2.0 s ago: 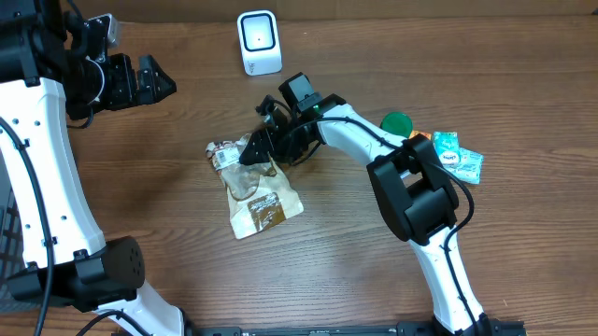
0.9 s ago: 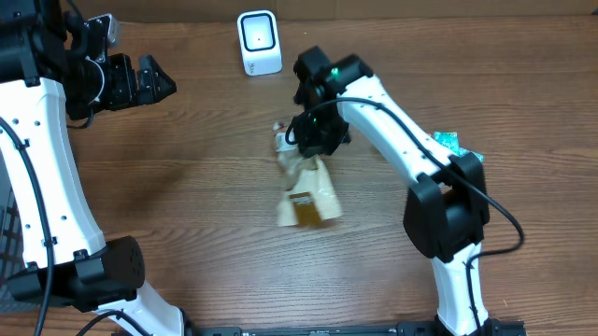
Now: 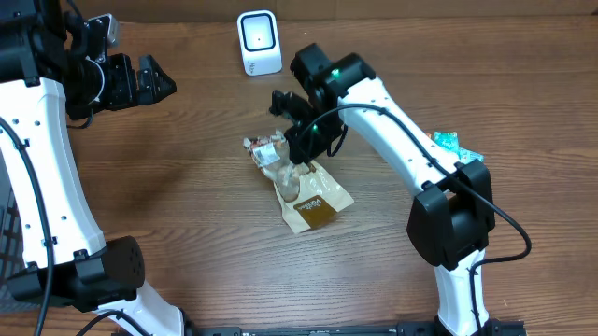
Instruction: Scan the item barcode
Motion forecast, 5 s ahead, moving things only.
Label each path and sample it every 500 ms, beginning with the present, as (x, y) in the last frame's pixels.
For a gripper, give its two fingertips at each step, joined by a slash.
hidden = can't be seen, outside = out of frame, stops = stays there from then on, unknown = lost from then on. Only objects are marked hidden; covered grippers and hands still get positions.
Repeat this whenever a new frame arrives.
beige and brown snack pouch: (297, 181) (297, 189) (292, 191) (292, 191) (292, 191) (292, 191) (292, 191) (292, 191) (291, 192) stops
robot's left gripper: (116, 100)/(168, 88) (116, 100)/(168, 88) (116, 100)/(168, 88) (116, 100)/(168, 88) (111, 81)/(164, 71) (153, 70)/(154, 69) (209, 85)/(209, 85) (242, 131)/(242, 131) (265, 192)/(265, 192) (267, 198)/(267, 198) (268, 200)/(269, 200)
robot's right gripper: (294, 161)/(294, 161) (290, 165)/(292, 163) (288, 172)/(309, 161) (305, 177)/(327, 172) (298, 181)/(318, 177) (298, 181)/(318, 177) (298, 177)/(314, 175) (299, 174)/(311, 173) (300, 174)/(310, 173) (301, 175)/(310, 175) (283, 190)/(295, 189)

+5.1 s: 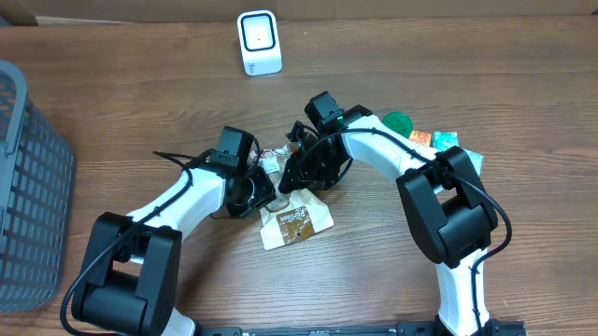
beige and brown snack pouch: (289, 196) (293, 198) (293, 199) (294, 199) (294, 199) (294, 199) (292, 199) (291, 199) (285, 200) (290, 204) (302, 207)
robot's left gripper: (268, 200)/(268, 200) (269, 199)/(269, 199) (268, 200)/(268, 200) (268, 200)/(268, 200) (269, 200)/(269, 200) (270, 200)/(270, 200) (270, 200)/(270, 200) (270, 200)/(270, 200) (268, 199)/(268, 199) (270, 197)/(270, 197) (226, 134)/(226, 134)
robot's right gripper: (282, 192)/(294, 191) (300, 197)/(319, 199) (318, 212)/(335, 212) (358, 164)/(379, 166) (325, 196)/(350, 204) (302, 197)/(326, 210) (286, 190)/(304, 198) (285, 190)/(301, 197) (287, 198)/(292, 200) (290, 199)/(294, 201) (303, 203)/(306, 204)

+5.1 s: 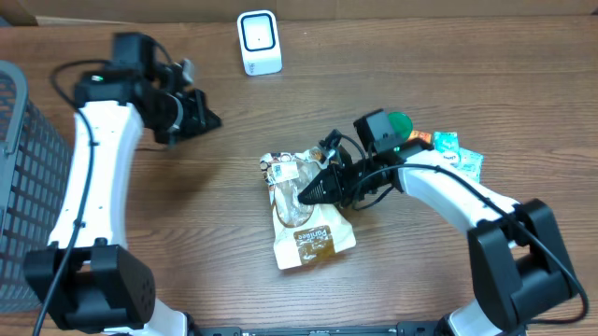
beige and brown snack pouch: (305, 207) (301, 170) (299, 135) (299, 84) (299, 28) (290, 31) (287, 33) (287, 33) (311, 64) (354, 113) (399, 143)
robot's left gripper: (211, 122)/(211, 122) (143, 128)/(172, 112) (123, 135)/(167, 115) stops
robot's right gripper: (303, 200)/(306, 200) (300, 163)/(303, 160) (294, 138)/(298, 135) (313, 41)/(320, 38) (296, 8)/(302, 4) (292, 26)/(295, 21) (290, 33)/(292, 28) (289, 29)/(292, 24) (305, 35)/(309, 30) (351, 114)/(358, 111) (394, 139)/(400, 138)

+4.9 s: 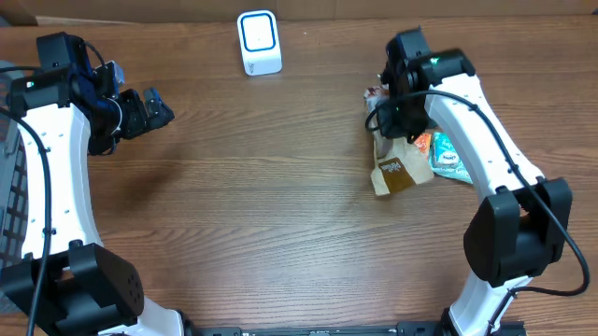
beige and brown snack pouch: (398, 142) (403, 146) (409, 150) (410, 156) (401, 164) (387, 175) (382, 177) stops
small orange tissue pack: (417, 147) (427, 148) (438, 149) (444, 149) stops
small teal tissue pack: (446, 149) (454, 154) (463, 158) (468, 160) stops
flat light teal packet: (453, 163) (461, 168) (468, 172) (473, 175) stops
robot's right gripper: (390, 135)/(396, 133) (410, 137)/(416, 136) (423, 137)/(430, 136) (401, 148)/(407, 147) (398, 157)/(407, 155) (392, 153)/(417, 149) (381, 119)/(427, 114) (402, 131)/(455, 127) (411, 137)/(466, 138) (429, 100)/(489, 99) (419, 161)/(472, 146)

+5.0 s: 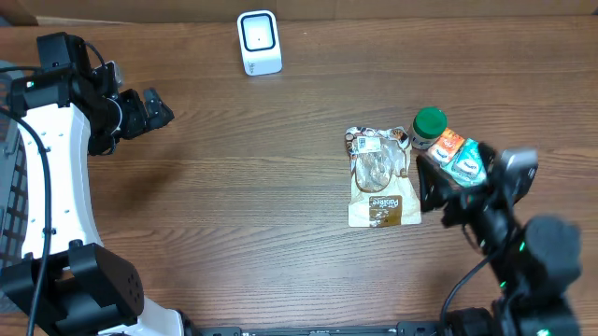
robot's left gripper: (121, 136)/(165, 116) (121, 136)/(165, 116) (121, 136)/(165, 116) (121, 136)/(165, 116) (121, 136)/(165, 116) (129, 122)/(180, 108) (159, 106)/(217, 108) (166, 147)/(220, 156) (165, 188)/(216, 196) (163, 193)/(214, 200) (163, 193)/(214, 200)
robot's right gripper: (419, 161)/(472, 146) (405, 192)/(453, 175) (400, 199)/(446, 184) stops

